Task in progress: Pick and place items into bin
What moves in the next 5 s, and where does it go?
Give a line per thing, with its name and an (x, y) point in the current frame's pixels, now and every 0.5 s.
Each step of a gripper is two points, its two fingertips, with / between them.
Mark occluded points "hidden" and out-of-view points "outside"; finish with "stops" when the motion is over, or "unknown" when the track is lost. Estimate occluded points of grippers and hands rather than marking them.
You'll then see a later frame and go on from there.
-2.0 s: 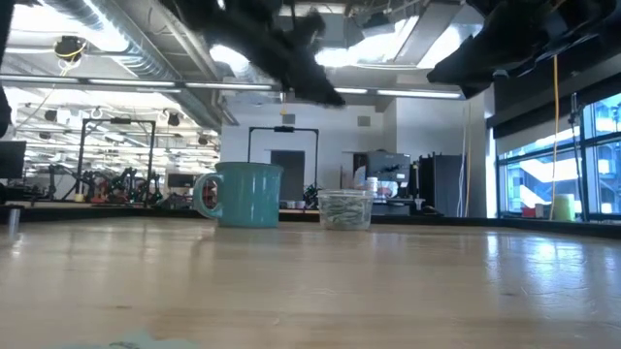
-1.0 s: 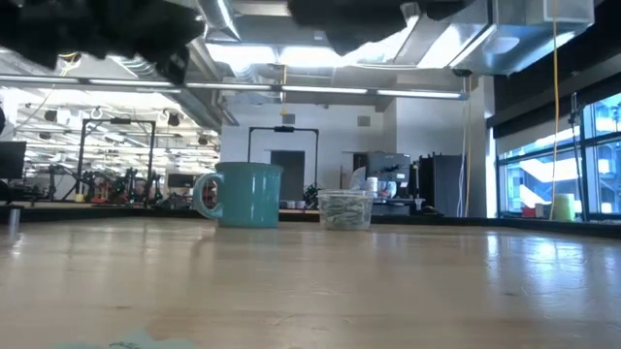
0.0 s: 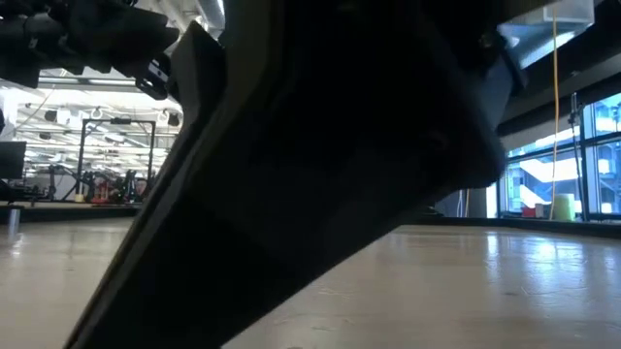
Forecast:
small green packet: hidden (250, 29) (317, 55) (337, 149) (343, 188) (341, 197) (341, 202) stops
robot's left gripper: (179, 33)/(170, 24) (180, 31)/(170, 22) (180, 29)/(171, 20) (183, 31)/(174, 24) (190, 38)/(183, 31) (193, 41)/(187, 34) (209, 72)/(209, 70) (211, 100)/(213, 99) (199, 91)/(201, 90) (177, 87)/(179, 86) (171, 87)/(172, 86)
robot's right gripper: outside (218, 125)/(218, 126) (324, 30)/(324, 31) (338, 153)/(338, 153) (347, 190)/(347, 190) (343, 193)/(343, 193) (347, 156)/(349, 157) (404, 108)/(407, 112) (447, 115)/(449, 120) (465, 107)/(466, 113) (476, 105)/(477, 111)

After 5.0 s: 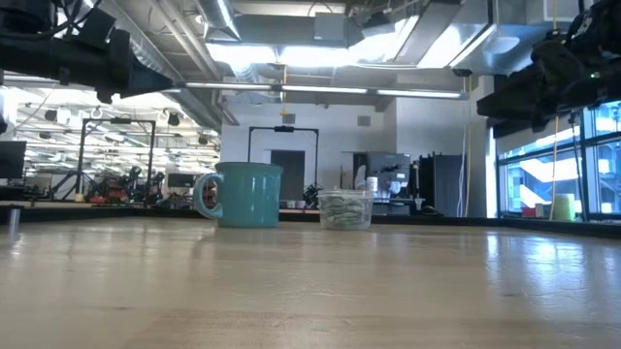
robot's left gripper: (171, 87)/(172, 86) (165, 87)/(166, 86) (169, 99)/(170, 97) (171, 108)/(172, 106) stops
robot's right gripper: (476, 105)/(477, 111) (480, 108)/(481, 114) (476, 118)/(478, 124) stops

